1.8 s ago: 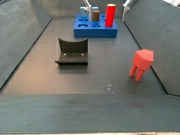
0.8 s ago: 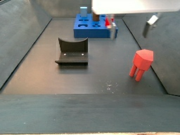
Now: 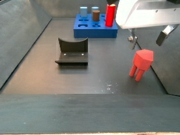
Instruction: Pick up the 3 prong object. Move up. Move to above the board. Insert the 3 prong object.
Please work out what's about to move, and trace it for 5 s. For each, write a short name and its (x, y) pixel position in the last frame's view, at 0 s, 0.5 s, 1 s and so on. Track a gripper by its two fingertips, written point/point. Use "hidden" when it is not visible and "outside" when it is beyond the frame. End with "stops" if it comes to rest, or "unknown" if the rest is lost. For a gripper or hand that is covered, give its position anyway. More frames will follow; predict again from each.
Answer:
red three-prong object: (142, 63) (142, 63) (142, 63) (143, 63) (143, 62) (146, 61) (149, 55) (153, 44) (161, 24) (164, 11) (160, 1)
gripper: (133, 48)/(157, 45) (131, 59)/(154, 55) (132, 63)/(154, 58) (139, 62)/(149, 60) (139, 61)/(149, 58) (142, 61)/(152, 59) (144, 53)/(154, 51) (148, 42)/(159, 40) (157, 19)/(169, 17) outside outside

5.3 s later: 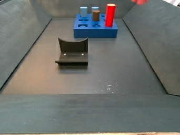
red three-prong object: (141, 1) hidden hidden hidden hidden (100, 1) (99, 5) (98, 9) (98, 12) (98, 13) (98, 14)
gripper: outside outside outside outside outside outside outside/(103, 1) (97, 3)/(102, 4) (96, 8)/(101, 9) (97, 10)/(102, 11) (97, 11)/(102, 12)

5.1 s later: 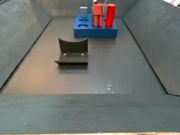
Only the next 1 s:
red three-prong object: (98, 14) (96, 16) (95, 18)
gripper: (97, 11)/(102, 12) (94, 13)/(99, 15) (94, 20)/(99, 21)

